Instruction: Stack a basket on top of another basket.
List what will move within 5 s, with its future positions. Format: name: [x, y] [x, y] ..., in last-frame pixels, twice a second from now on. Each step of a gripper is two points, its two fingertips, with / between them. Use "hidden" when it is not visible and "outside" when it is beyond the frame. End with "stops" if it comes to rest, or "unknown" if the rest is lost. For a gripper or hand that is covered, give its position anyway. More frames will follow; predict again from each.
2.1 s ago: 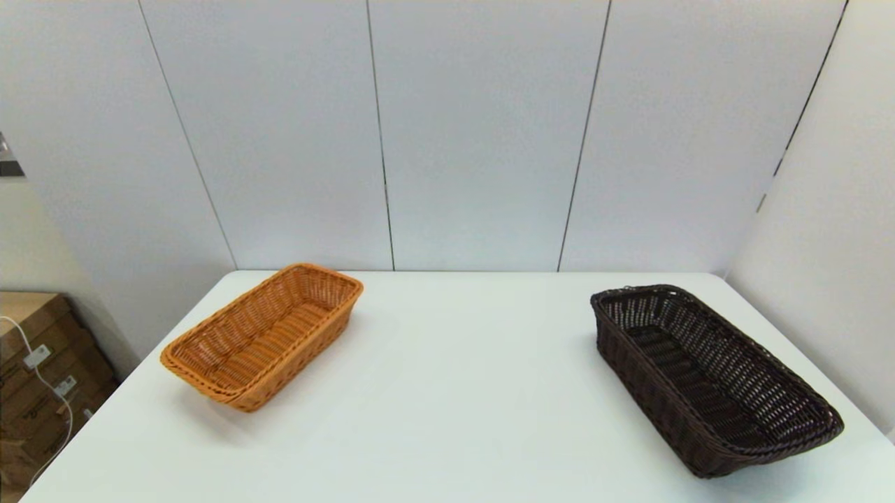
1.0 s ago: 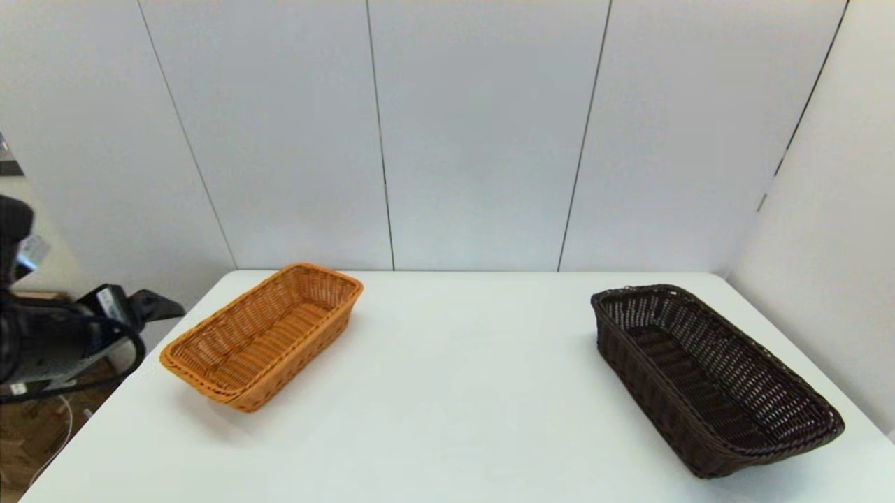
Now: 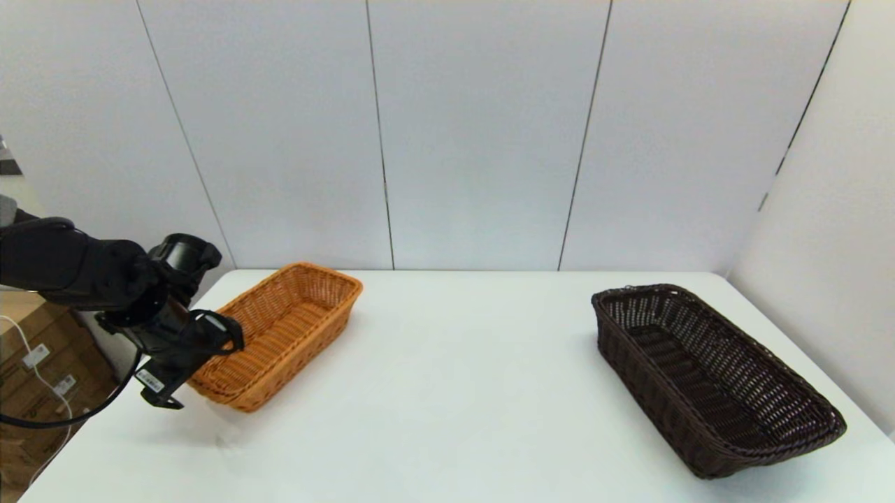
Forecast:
orange wicker basket: [263, 337] [263, 337] [263, 337] [276, 329] [291, 320] [320, 318] [369, 347] [410, 375] [429, 398] stops
robot's left gripper: [181, 399]/[236, 347] [193, 415]/[245, 362] [196, 407]/[237, 365] [214, 387]/[221, 380] [233, 367]/[239, 360] [240, 359]/[247, 352] [275, 373]/[283, 368] [310, 382]/[318, 380] [329, 393]/[338, 392] [332, 395]/[340, 394] [332, 402]/[340, 400]

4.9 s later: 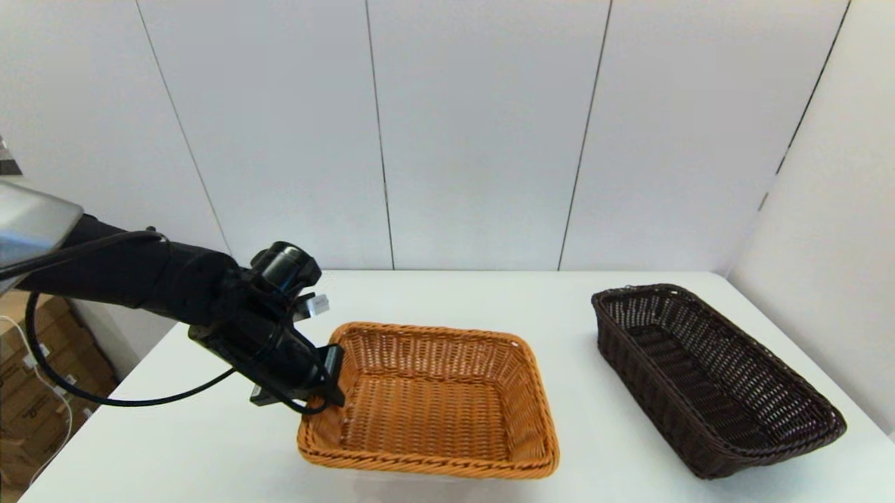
robot's left gripper: [332, 400]/[340, 398] [333, 407]/[341, 405] [328, 407]/[351, 402] [307, 393]/[354, 384] [244, 349]/[302, 333] [121, 365]/[204, 347] outside/[90, 466] outside outside outside outside

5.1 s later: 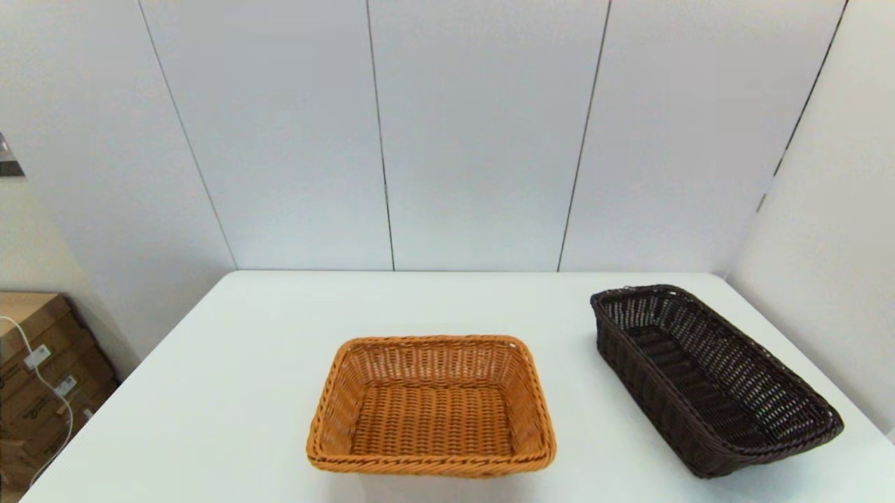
dark brown wicker basket: [710, 379] [710, 379] [710, 379] [710, 379] [710, 379] [710, 379] [710, 379] [710, 379] [701, 376] [707, 363] [702, 355]
robot's right gripper: outside outside outside outside [870, 397]/outside [794, 396]/[887, 467] [753, 411]/[831, 479] [734, 419]/[802, 488] [754, 430]/[770, 448] [761, 423]/[768, 433] [780, 399]/[786, 410]

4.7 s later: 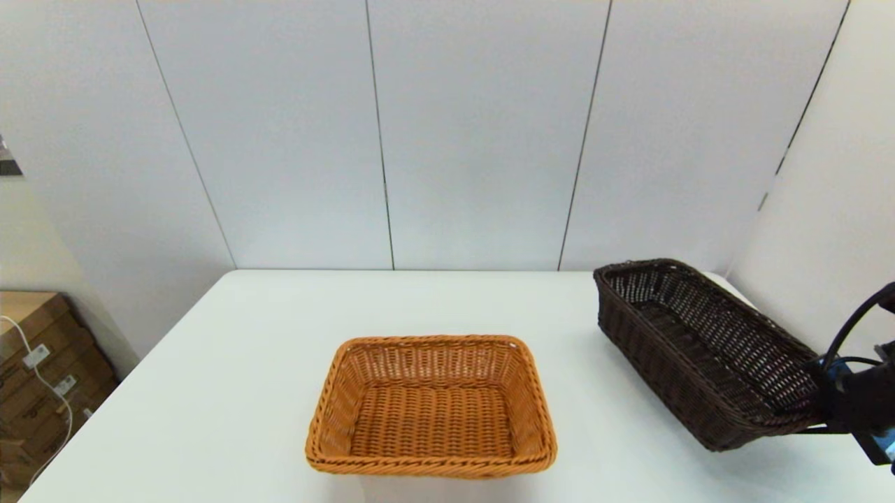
dark brown wicker basket: [717, 354] [689, 357] [661, 360] [631, 363] [569, 360] [508, 356] [466, 367] [448, 377] [444, 370] [436, 356] [430, 352]
robot's right gripper: [773, 412]/[780, 422] [787, 394]/[793, 405] [788, 392]/[796, 403] [739, 405]/[747, 413] [657, 388]/[665, 393] [603, 364]/[610, 368] [551, 354]/[558, 356] [529, 359]/[537, 360] [536, 342]/[543, 345] [526, 336]/[534, 339] [519, 337]/[527, 340]

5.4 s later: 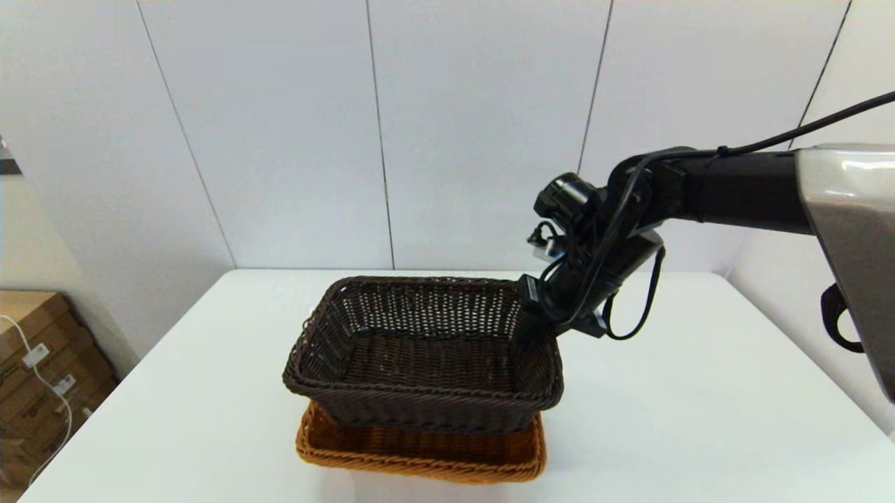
dark brown wicker basket: [427, 355] [427, 360] [429, 365] [432, 369] stops
robot's right gripper: [517, 341]/[525, 344] [518, 345]/[526, 348] [519, 352]/[527, 354] [522, 356]/[530, 358] [513, 352]/[546, 362] [519, 304]/[568, 325] [608, 259]/[662, 296] [835, 289]/[880, 324] outside outside outside

